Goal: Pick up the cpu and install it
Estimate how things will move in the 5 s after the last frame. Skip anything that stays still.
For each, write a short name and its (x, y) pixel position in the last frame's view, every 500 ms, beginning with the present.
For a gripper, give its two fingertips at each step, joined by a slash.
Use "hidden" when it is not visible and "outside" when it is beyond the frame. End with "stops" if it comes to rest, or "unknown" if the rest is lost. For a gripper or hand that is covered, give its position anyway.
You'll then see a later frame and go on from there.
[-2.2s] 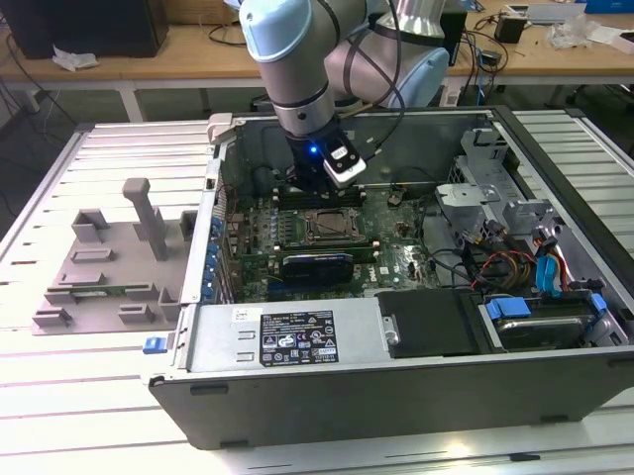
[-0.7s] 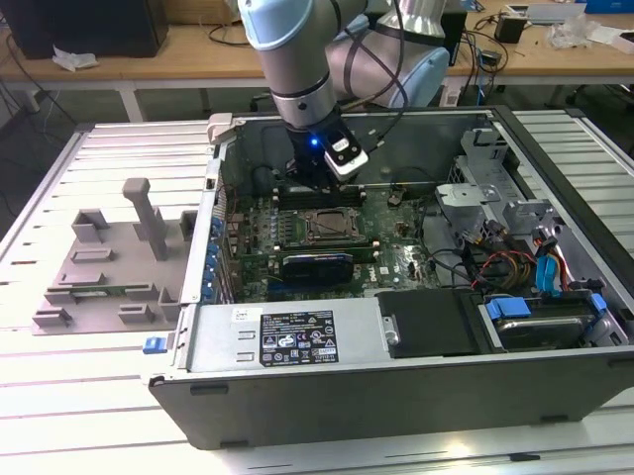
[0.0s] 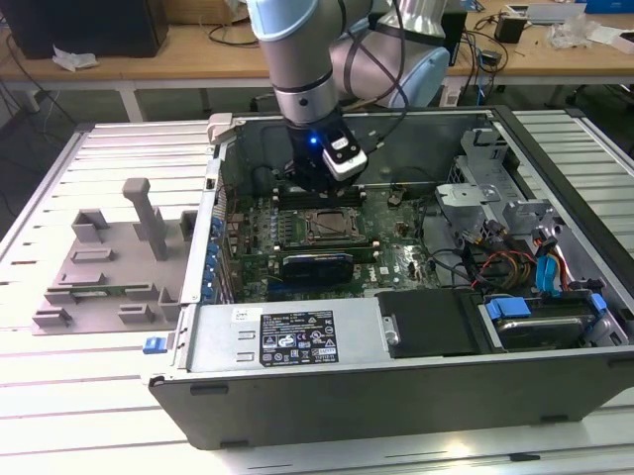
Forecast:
gripper: (335, 207)/(335, 207) (326, 214)/(326, 214) (330, 218)/(330, 218) (331, 224)/(331, 224) (331, 219)/(331, 219) stops

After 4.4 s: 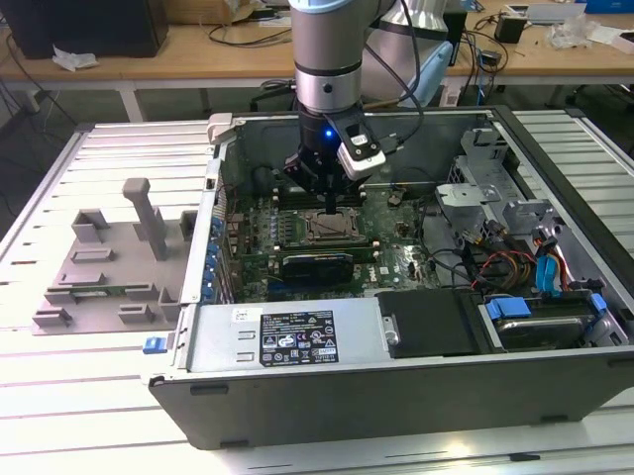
gripper: (332, 212)/(331, 212) (332, 214)/(332, 214) (332, 215)/(332, 215) (332, 216)/(332, 216) (333, 221)/(332, 221) (334, 226)/(333, 226) (334, 231)/(333, 231) (331, 231)/(331, 231) (329, 232)/(329, 232) (325, 233)/(324, 233) (324, 234)/(324, 234)

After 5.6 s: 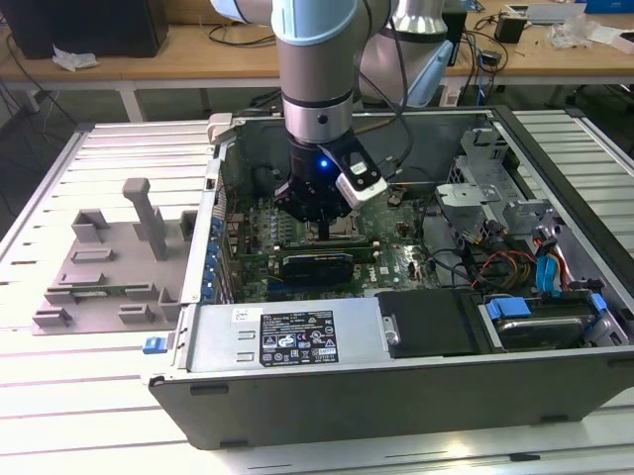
gripper: (324, 236)/(323, 236) (323, 239)/(323, 239) (323, 239)/(323, 240) (321, 240)/(321, 240) (319, 239)/(319, 239) (314, 238)/(313, 238) (309, 238)/(308, 238) stops

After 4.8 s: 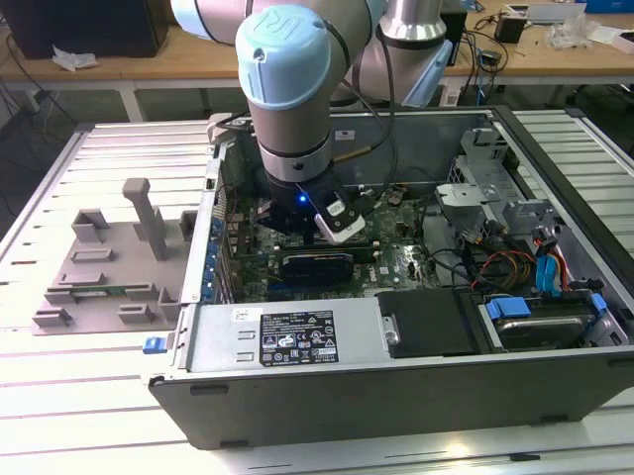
gripper: (309, 240)/(309, 240) (307, 241)/(307, 241) (306, 240)/(306, 240) (305, 240)/(305, 240) (304, 241)/(304, 241) (304, 233)/(304, 233) (304, 225)/(304, 225) (305, 224)/(305, 224) (314, 224)/(313, 224) (320, 222)/(320, 222) (330, 218)/(329, 218)

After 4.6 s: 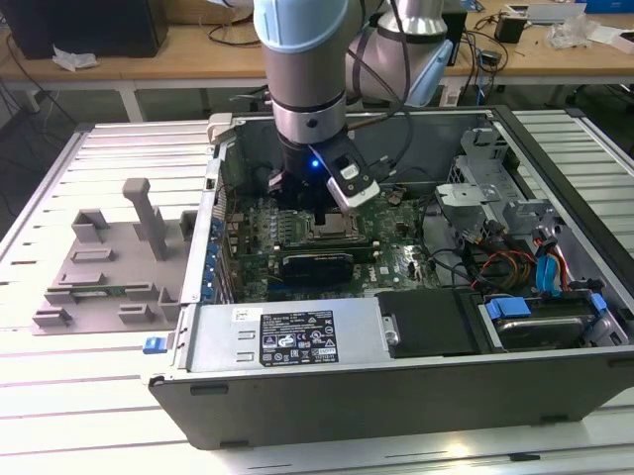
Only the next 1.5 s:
gripper: (321, 221)/(321, 221) (332, 217)/(331, 217) (335, 209)/(335, 209) (336, 206)/(336, 206)

